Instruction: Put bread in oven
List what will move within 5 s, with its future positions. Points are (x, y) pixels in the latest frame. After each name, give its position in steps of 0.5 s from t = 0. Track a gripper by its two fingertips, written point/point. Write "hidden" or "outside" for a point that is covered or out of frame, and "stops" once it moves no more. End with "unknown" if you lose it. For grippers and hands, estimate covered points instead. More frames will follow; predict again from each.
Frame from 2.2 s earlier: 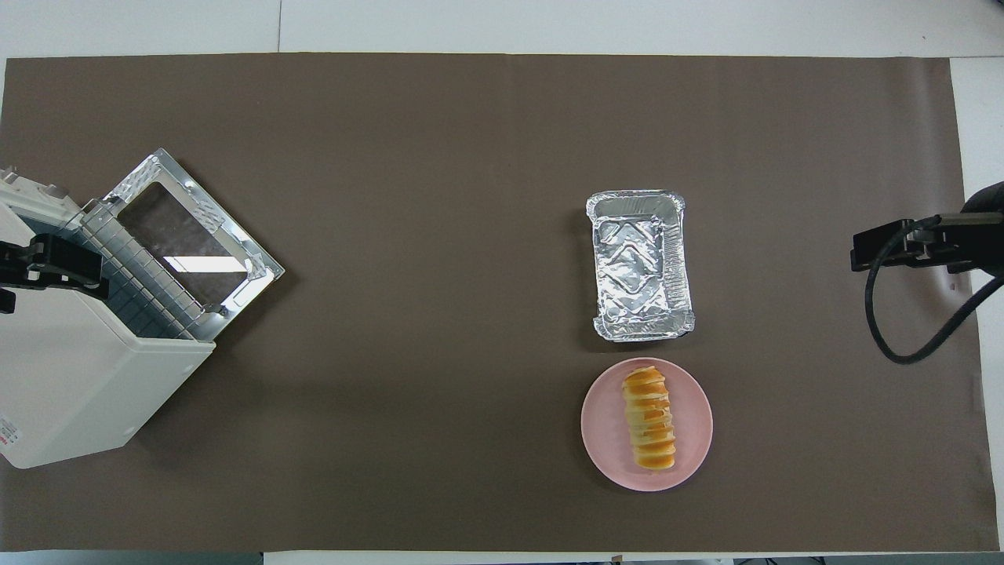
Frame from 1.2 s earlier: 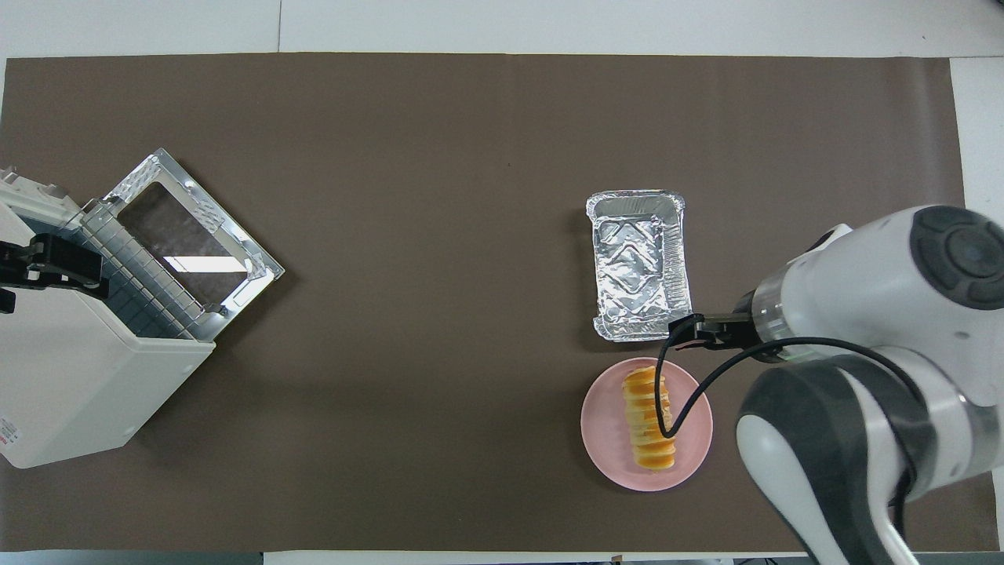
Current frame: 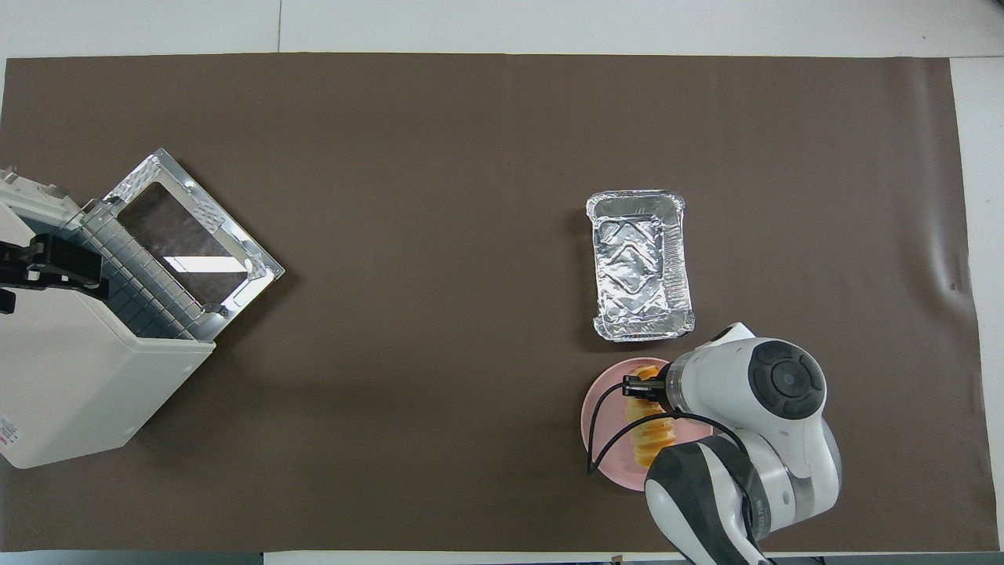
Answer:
golden ridged bread roll: (649, 417) (650, 417) (659, 393) (655, 278) (622, 251) (617, 252) (617, 250) (617, 248) (621, 237) (503, 212) (428, 204)
aluminium foil tray: (640, 265) (640, 265) (640, 265) (640, 265) (640, 265) (636, 264) (635, 264) (637, 264) (638, 253) (515, 228) (437, 221)
robot's right gripper: (656, 392)/(639, 390) (650, 392)/(645, 391) (665, 366)/(660, 365) (658, 239)/(653, 239) (625, 219)/(621, 218) (638, 226)/(608, 223) (705, 212)/(650, 208) (691, 258)/(661, 256) (677, 251)/(676, 251) (562, 207)/(561, 207) (473, 219)/(472, 219)

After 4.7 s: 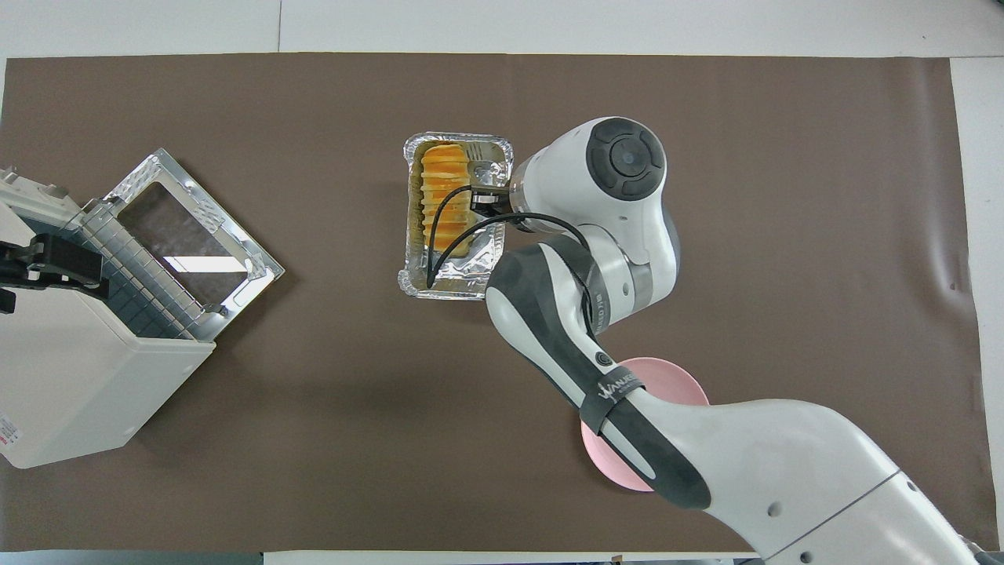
golden ridged bread roll: (445, 201) (414, 207) (417, 210) (417, 210) (417, 210) (417, 210) (417, 210) (417, 215) (360, 212) (242, 216) (138, 226)
aluminium foil tray: (455, 217) (423, 225) (424, 226) (424, 226) (424, 226) (424, 226) (424, 226) (427, 229) (368, 225) (250, 224) (146, 233)
robot's left gripper: (96, 289)/(7, 302) (96, 289)/(7, 302) (96, 289)/(7, 302) (213, 257)/(124, 264) (426, 213)/(356, 214) (485, 219)/(427, 223) (491, 229)/(445, 235) (467, 237)/(464, 238) (435, 223)/(434, 223) (278, 192)/(278, 192) (170, 187)/(169, 188)
robot's right gripper: (498, 215)/(497, 215) (463, 224)/(462, 224) (488, 219)/(450, 216) (665, 175)/(592, 184) (834, 257)/(751, 261) (900, 263)/(816, 266) (912, 265)/(828, 267) (918, 272)/(833, 273) stops

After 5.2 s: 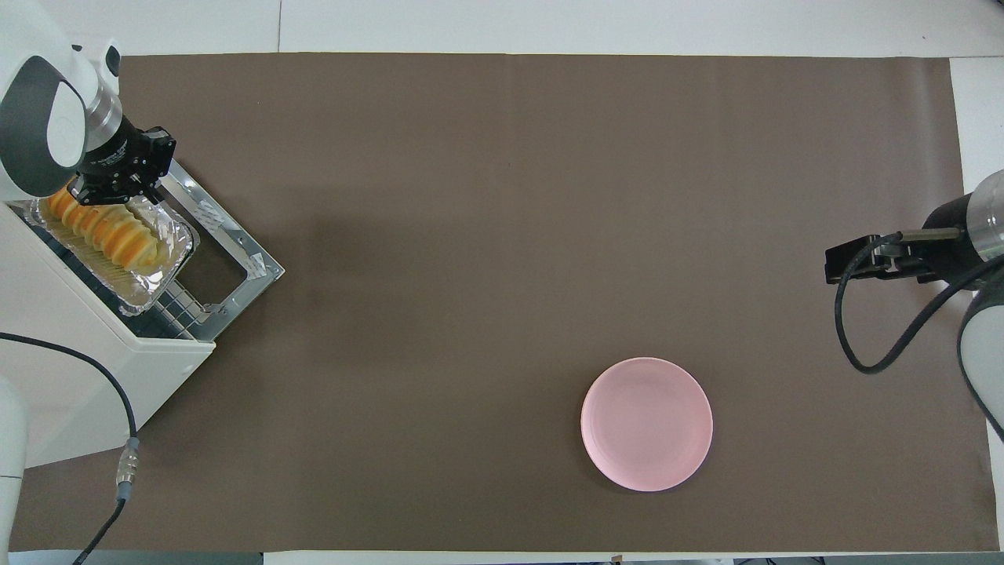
golden ridged bread roll: (107, 231) (84, 256) (88, 273) stops
aluminium foil tray: (115, 239) (93, 259) (93, 269) stops
robot's left gripper: (151, 196)/(150, 196) (125, 227)/(124, 228) (122, 250)/(121, 251) (125, 251)/(120, 253) (142, 230)/(96, 255) (139, 179)/(67, 208) (8, 204)/outside (58, 261)/outside (80, 271)/outside (94, 273)/(2, 276) (90, 266)/outside

